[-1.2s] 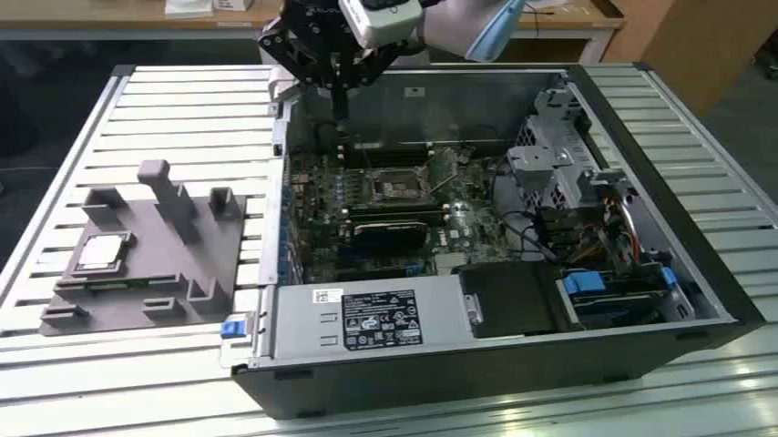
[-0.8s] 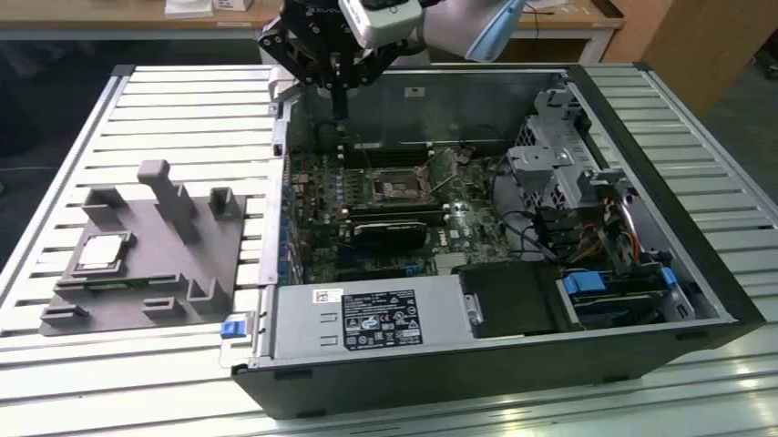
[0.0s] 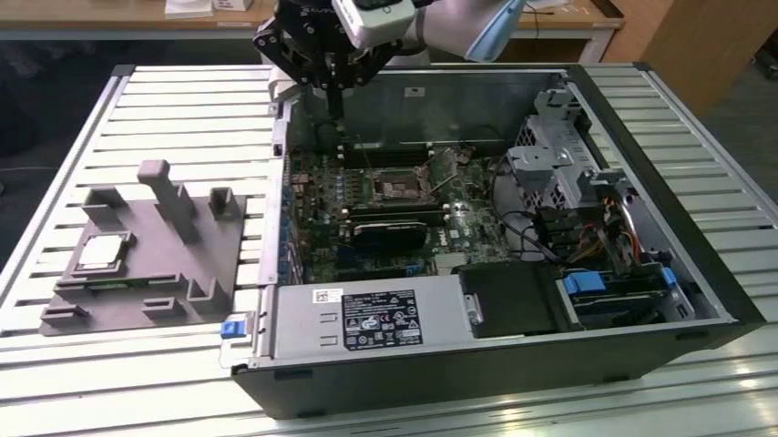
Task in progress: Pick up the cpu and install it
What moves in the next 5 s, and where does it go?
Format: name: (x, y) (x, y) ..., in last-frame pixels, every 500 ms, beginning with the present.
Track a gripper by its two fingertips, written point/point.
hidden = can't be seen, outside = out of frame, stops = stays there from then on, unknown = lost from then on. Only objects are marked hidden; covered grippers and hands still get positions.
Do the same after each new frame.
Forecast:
gripper: (339, 128)/(338, 128) (335, 128)/(334, 128) (331, 128)/(331, 128) (329, 128)/(329, 128) (326, 128)/(326, 128) (323, 129)/(322, 129) (319, 129)/(319, 129) (316, 129)/(316, 129) (313, 129)/(313, 129) stops

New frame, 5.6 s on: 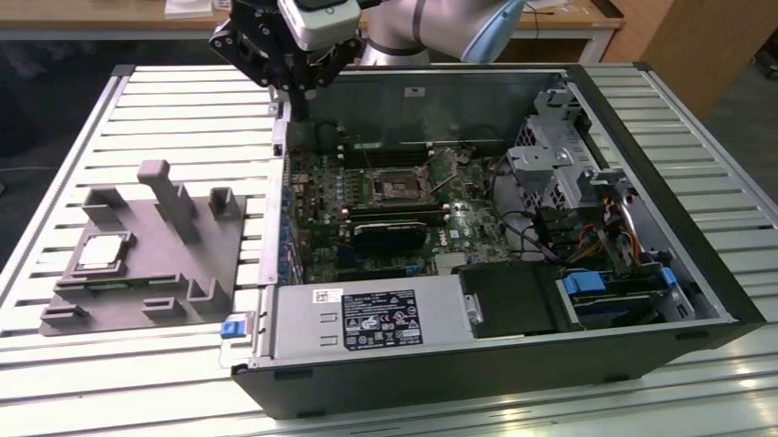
gripper: (305, 130)/(304, 130) (302, 130)/(302, 130) (300, 130)/(299, 130) (295, 130)/(295, 130) (291, 131)/(291, 131) (288, 131)/(287, 131) (283, 131)/(283, 131) (279, 132)/(279, 132) (275, 132)/(274, 132) (271, 132)/(270, 132) (266, 132)/(266, 132)

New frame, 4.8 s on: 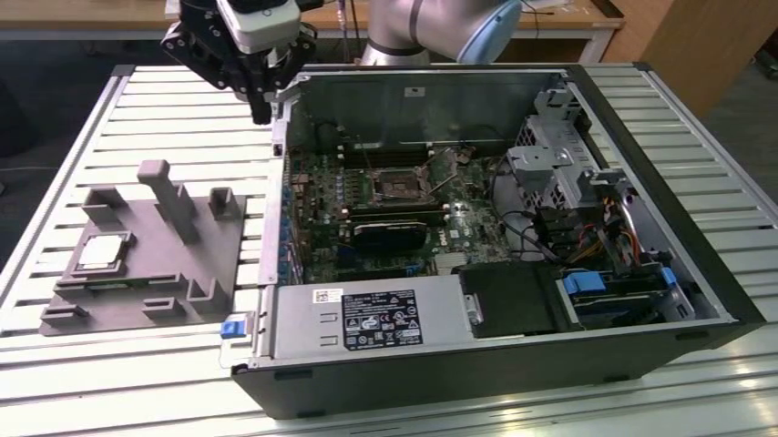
gripper: (268, 132)/(268, 132) (264, 133)/(263, 133) (260, 133)/(259, 133) (256, 133)/(255, 133) (252, 133)/(252, 133) (248, 133)/(247, 133) (244, 134)/(243, 134) (239, 134)/(239, 134) (233, 134)/(233, 134) (226, 135)/(226, 135) (220, 135)/(219, 135)

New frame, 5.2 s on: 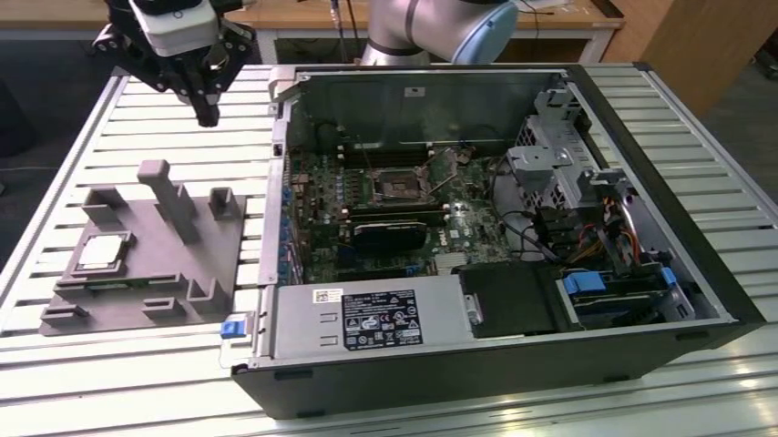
gripper: (217, 135)/(216, 135) (209, 136)/(208, 136) (202, 136)/(201, 136) (194, 137)/(193, 137) (186, 137)/(185, 137) (175, 137)/(175, 137) (165, 138)/(164, 138) (155, 138)/(154, 138) (145, 139)/(145, 139) (136, 139)/(135, 139) (126, 140)/(126, 140)

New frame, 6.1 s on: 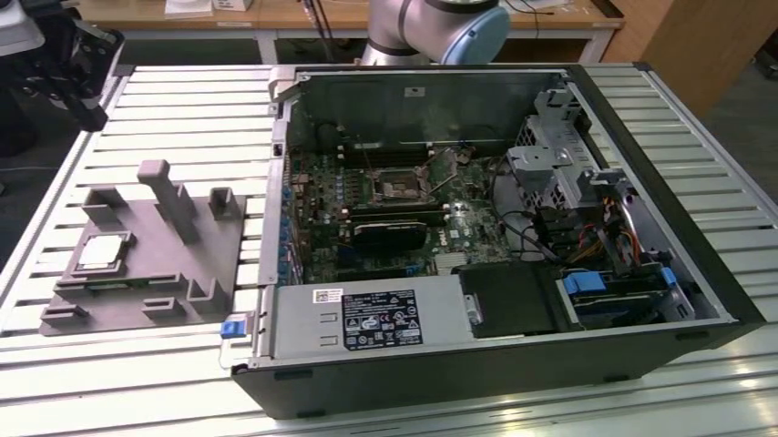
gripper: (105, 141)/(105, 141) (96, 141)/(95, 141) (87, 142)/(87, 142) (75, 143)/(75, 143) (63, 143)/(63, 143) (53, 144)/(52, 144) (45, 145)/(44, 145) (37, 145)/(36, 145) (32, 146)/(31, 146) stops

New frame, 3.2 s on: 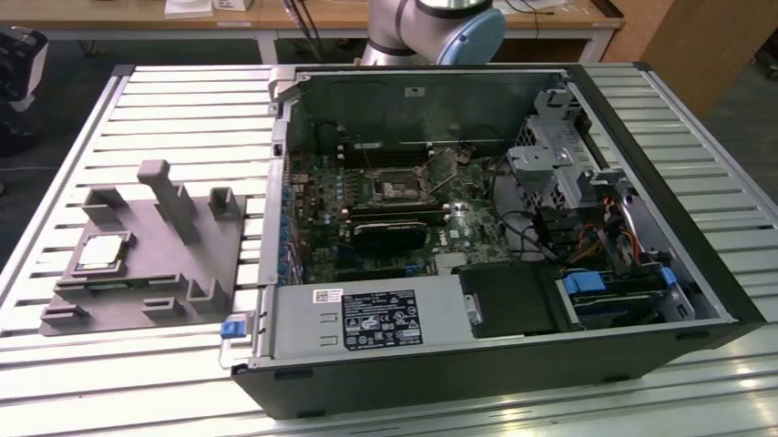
gripper: (41, 145)/(41, 145) (34, 145)/(34, 145) (30, 146)/(30, 146) (27, 146)/(27, 146) (27, 146)/(26, 146) (27, 146)/(26, 146) (28, 147)/(27, 147) (29, 149)/(28, 149) (30, 150)/(29, 150) (31, 152)/(30, 152) (44, 155)/(23, 155)

